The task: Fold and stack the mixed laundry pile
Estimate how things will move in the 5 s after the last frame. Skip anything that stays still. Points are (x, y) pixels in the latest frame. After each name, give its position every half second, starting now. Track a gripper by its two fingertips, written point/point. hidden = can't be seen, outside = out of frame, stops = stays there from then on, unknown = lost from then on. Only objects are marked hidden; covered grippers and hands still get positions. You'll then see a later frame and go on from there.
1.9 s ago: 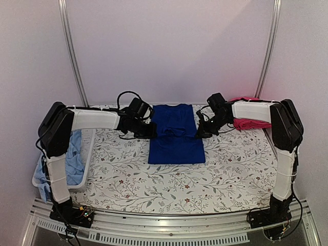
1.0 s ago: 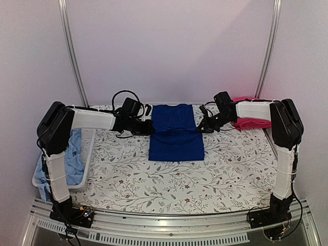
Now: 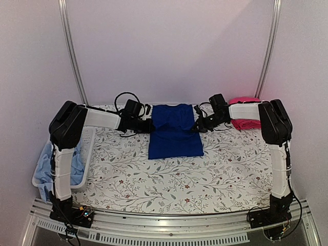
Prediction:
blue printed T-shirt: (175, 132) (175, 132) (175, 132) (175, 132) (175, 133) (175, 147) (177, 152) stops
robot's left gripper: (154, 128)/(154, 128) (139, 125)/(149, 123) (168, 147)/(175, 145) (160, 163)/(166, 160) (160, 139)/(165, 138) (158, 171)/(161, 170) (170, 135)/(174, 137) (181, 138)/(184, 143) (181, 144)/(183, 150) (181, 148)/(181, 148) (182, 137)/(182, 137)
robot's right gripper: (191, 130)/(191, 130) (196, 121)/(205, 125) (180, 143)/(185, 149) (187, 157)/(191, 164) (187, 137)/(191, 142) (189, 164)/(194, 167) (197, 124)/(201, 127) (189, 137)/(194, 139) (185, 143)/(190, 144) (186, 144)/(187, 144) (183, 140)/(184, 140)

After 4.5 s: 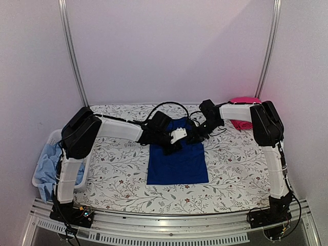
robot's left gripper: (181, 148)/(181, 148) (182, 137)/(182, 137) (180, 139)/(180, 139) (171, 126)/(177, 134) (141, 146)/(149, 148) (137, 154)/(145, 155) (138, 155)/(146, 155) (137, 157)/(145, 158) (142, 180)/(148, 181) (146, 187)/(152, 187) (152, 189)/(152, 189)
robot's right gripper: (186, 144)/(187, 144) (183, 140)/(184, 140) (180, 137)/(185, 137) (197, 136)/(202, 138) (202, 163)/(207, 165) (202, 171)/(207, 173) (204, 173)/(204, 173) (207, 181)/(207, 181) (205, 180)/(211, 182) (204, 183)/(209, 185) (206, 186)/(207, 186)

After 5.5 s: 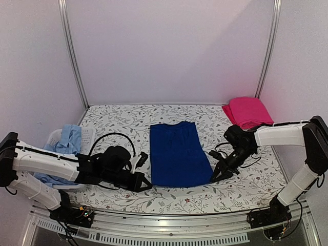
blue printed T-shirt: (178, 156) (178, 147) (178, 140) (177, 144) (177, 151) (177, 157) (177, 163) stops
robot's left gripper: (152, 188)/(152, 188) (148, 151)/(148, 151) (148, 126)/(148, 126) (151, 141)/(151, 141) (145, 162)/(145, 162) (143, 145)/(143, 145) (145, 150)/(146, 150) (143, 143)/(151, 142) (158, 173)/(163, 173) (159, 160)/(166, 161) (169, 152)/(175, 151)
robot's right gripper: (211, 181)/(212, 182) (205, 146)/(205, 146) (197, 126)/(197, 126) (195, 139)/(195, 140) (201, 167)/(201, 167) (199, 145)/(200, 145) (195, 151)/(199, 153) (205, 141)/(212, 145) (196, 161)/(200, 165) (193, 150)/(197, 155) (183, 146)/(186, 152)

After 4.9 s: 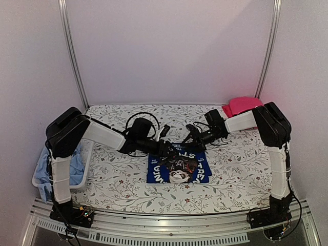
blue printed T-shirt: (178, 163) (179, 161) (179, 160) (179, 160) (179, 160) (183, 161) (183, 161) (214, 145) (238, 133) (226, 138) (192, 153)
robot's left gripper: (172, 154)/(178, 153) (162, 141)/(169, 141) (196, 155)/(200, 163) (203, 174)/(205, 181) (205, 170)/(205, 170) (209, 166)/(209, 166) (207, 163)/(209, 167) (170, 135)/(180, 142) (148, 140)/(159, 145) (140, 143)/(151, 147) (129, 148)/(140, 148)
robot's right gripper: (182, 145)/(185, 150) (189, 133)/(192, 139) (212, 148)/(216, 156) (213, 155)/(218, 163) (210, 158)/(216, 170) (199, 156)/(203, 166) (195, 158)/(195, 158) (217, 142)/(218, 142) (257, 118)/(258, 118) (204, 143)/(205, 142) (156, 152)/(170, 148)

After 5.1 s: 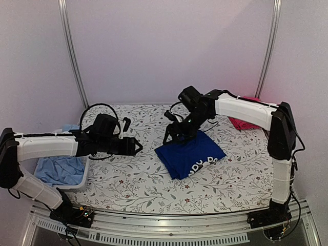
blue printed T-shirt: (190, 154) (190, 156) (179, 162) (178, 163) (177, 164) (176, 165) stops
robot's left gripper: (132, 148)/(142, 148) (167, 156)/(172, 156) (154, 150)/(160, 150) (202, 148)/(208, 150) (203, 164)/(210, 166) (199, 168)/(199, 168) (198, 162)/(198, 162) (197, 160)/(197, 160) stops
robot's right gripper: (165, 144)/(177, 143) (199, 158)/(206, 160) (196, 148)/(201, 152) (215, 165)/(219, 169) (213, 167)/(216, 171) (212, 169)/(215, 172) (208, 163)/(209, 166) (201, 171)/(202, 172) (200, 172)/(203, 175) (199, 174)/(202, 177) (200, 176)/(200, 176)

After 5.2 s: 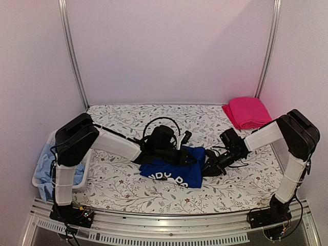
robot's left gripper: (196, 161)/(196, 161) (195, 162)/(195, 162) (182, 151)/(187, 151) (141, 162)/(146, 162) (143, 170)/(147, 170) (144, 170)/(144, 170) (144, 169)/(144, 169) (143, 169)/(143, 169) (137, 167)/(143, 166) (146, 142)/(151, 141) (148, 143)/(153, 143)
robot's right gripper: (199, 174)/(200, 176) (196, 177)/(199, 180) (199, 179)/(199, 179) (199, 178)/(199, 178) (199, 178)/(199, 178) (202, 177)/(202, 177) (204, 178)/(204, 179) (204, 177)/(204, 177) (206, 167)/(211, 169) (210, 142)/(215, 146) (200, 147)/(204, 151)

